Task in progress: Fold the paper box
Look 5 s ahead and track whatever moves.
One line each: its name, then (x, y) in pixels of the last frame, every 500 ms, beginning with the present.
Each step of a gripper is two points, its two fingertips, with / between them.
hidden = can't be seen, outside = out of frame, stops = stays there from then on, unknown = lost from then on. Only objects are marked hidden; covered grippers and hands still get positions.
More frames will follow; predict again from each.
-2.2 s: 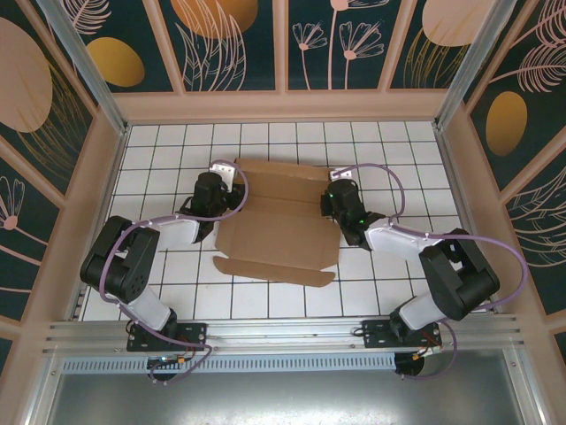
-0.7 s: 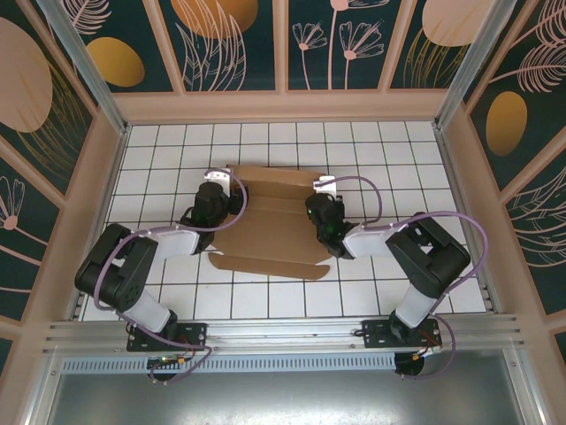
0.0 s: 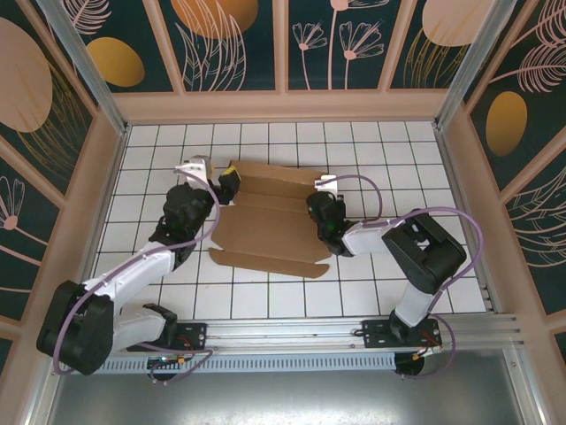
brown cardboard box: (272, 220) (270, 219) (269, 216) (270, 214) (271, 213) (271, 213) (268, 209) (274, 193) (263, 194) (256, 196) (254, 198)
robot's left gripper: (213, 166)/(233, 167) (220, 171)/(234, 169) (222, 171)/(231, 168) (221, 168)/(229, 165) (210, 153)/(226, 148) (198, 152)/(216, 147) (193, 141)/(212, 137) (185, 129)/(206, 126) (177, 135)/(201, 131) (178, 144)/(202, 141) (178, 144)/(202, 141)
robot's right gripper: (325, 191)/(327, 191) (323, 191)/(325, 190) (309, 191)/(327, 187) (308, 163)/(317, 160) (311, 158)/(311, 158) (312, 161)/(313, 161) (313, 150)/(314, 150) (318, 193)/(319, 193) (296, 185)/(315, 179) (264, 160)/(275, 146) (268, 170)/(270, 167)

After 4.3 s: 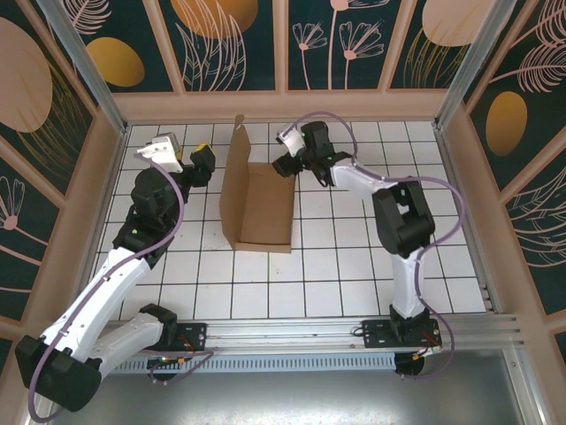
brown cardboard box: (256, 195) (255, 197) (253, 200) (252, 201) (254, 196) (255, 192) (257, 193) (259, 191) (268, 184) (278, 177) (278, 177)
robot's left gripper: (180, 147)/(204, 143) (177, 144)/(201, 141) (179, 144)/(203, 142) (180, 145)/(204, 142) (177, 146)/(202, 144) (175, 147)/(201, 145) (175, 147)/(201, 145) (170, 149)/(198, 145) (174, 156)/(208, 148) (212, 153)/(242, 154) (219, 138)/(249, 150)
robot's right gripper: (276, 162)/(291, 148) (261, 172)/(269, 162) (282, 181)/(284, 180) (291, 200)/(296, 196) (295, 198)/(297, 197) (299, 193)/(300, 192) (300, 193)/(305, 188) (296, 182)/(308, 176) (314, 192)/(318, 191) (319, 177)/(332, 175) (340, 154)/(353, 145)

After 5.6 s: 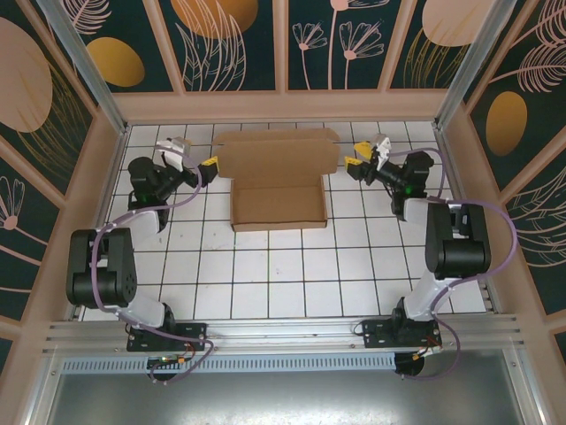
brown cardboard box: (278, 177) (278, 177) (278, 176) (273, 171) (273, 166) (271, 176) (269, 189) (267, 198) (264, 205) (261, 213) (257, 216)
robot's left gripper: (191, 143)/(215, 157) (203, 143)/(220, 157) (211, 138)/(222, 149) (218, 148)/(221, 151) (221, 148)/(221, 148) (224, 156)/(227, 156) (221, 171)/(224, 171) (217, 182)/(219, 181) (217, 194)/(219, 194) (215, 197)/(215, 197) (211, 197)/(212, 197)
robot's right gripper: (345, 157)/(354, 147) (332, 153)/(340, 142) (328, 156)/(332, 150) (325, 154)/(325, 154) (319, 146)/(319, 146) (318, 153)/(319, 153) (318, 171)/(318, 171) (314, 185)/(314, 185) (310, 199)/(313, 199) (306, 205)/(312, 204) (298, 214)/(312, 209)

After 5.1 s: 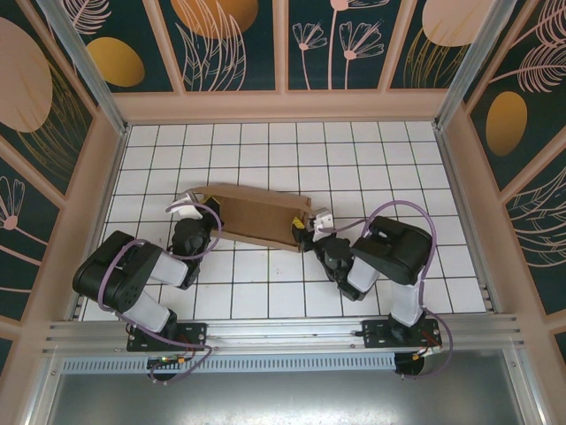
brown cardboard box: (256, 217) (256, 215) (261, 213) (269, 211) (281, 207) (294, 203) (294, 208) stops
robot's left gripper: (211, 197)/(212, 197) (213, 195)/(213, 195) (217, 194)/(218, 194) (225, 192)/(226, 192) (225, 202)/(238, 199) (220, 206)/(233, 203) (222, 174)/(237, 171) (242, 167)/(256, 167) (245, 180)/(260, 181) (248, 179)/(262, 179) (250, 179)/(265, 180)
robot's right gripper: (297, 217)/(312, 212) (310, 229)/(326, 222) (336, 187)/(351, 187) (279, 161)/(282, 160) (281, 199)/(284, 198) (287, 202)/(290, 201) (289, 214)/(292, 213) (309, 191)/(309, 191) (328, 204)/(349, 210) (338, 207)/(358, 216) (345, 208)/(365, 221)

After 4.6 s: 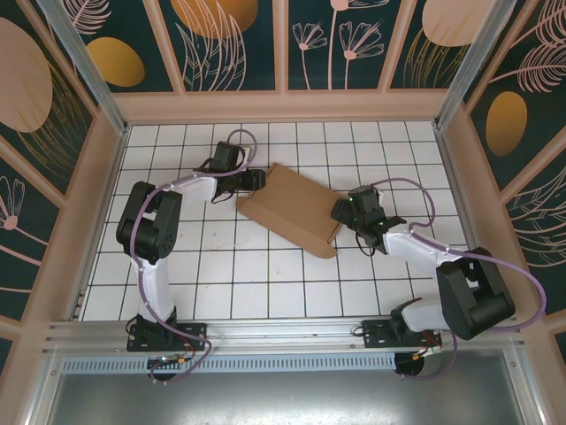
robot's left gripper: (248, 179)/(262, 179) (252, 179)/(266, 179) (250, 179)/(260, 179) (243, 196)/(252, 193) (249, 193)/(259, 190) (254, 185)/(263, 184) (255, 185)/(263, 184) (255, 184)/(262, 183) stops
robot's right gripper: (340, 208)/(361, 218) (343, 208)/(361, 220) (338, 192)/(351, 199) (331, 177)/(344, 183) (332, 189)/(345, 196) (318, 188)/(339, 185) (286, 226)/(297, 204) (290, 218)/(294, 208) (304, 181)/(321, 172) (330, 186)/(352, 196) (332, 194)/(349, 208)

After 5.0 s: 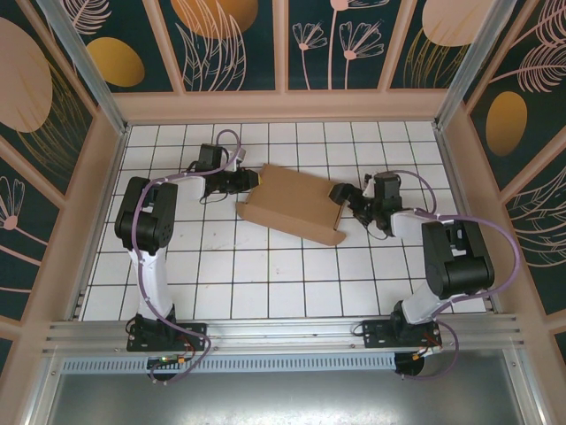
brown cardboard box: (294, 204) (293, 203) (292, 201) (293, 194) (295, 186) (296, 179) (296, 172) (295, 178) (295, 177) (290, 177) (289, 176)
robot's left gripper: (255, 183)/(259, 182) (255, 183)/(257, 182) (252, 183)/(256, 181) (241, 160)/(256, 162) (259, 187)/(271, 204) (269, 183)/(275, 204) (269, 177)/(273, 195) (256, 189)/(264, 207) (256, 190)/(262, 211) (272, 180)/(274, 198) (277, 173)/(278, 189)
robot's right gripper: (331, 194)/(349, 208) (329, 194)/(343, 209) (323, 199)/(329, 209) (330, 191)/(333, 201) (329, 188)/(331, 198) (330, 182)/(331, 193) (331, 179)/(331, 190) (332, 181)/(332, 191) (332, 179)/(332, 190) (328, 180)/(327, 191) (325, 179)/(325, 190)

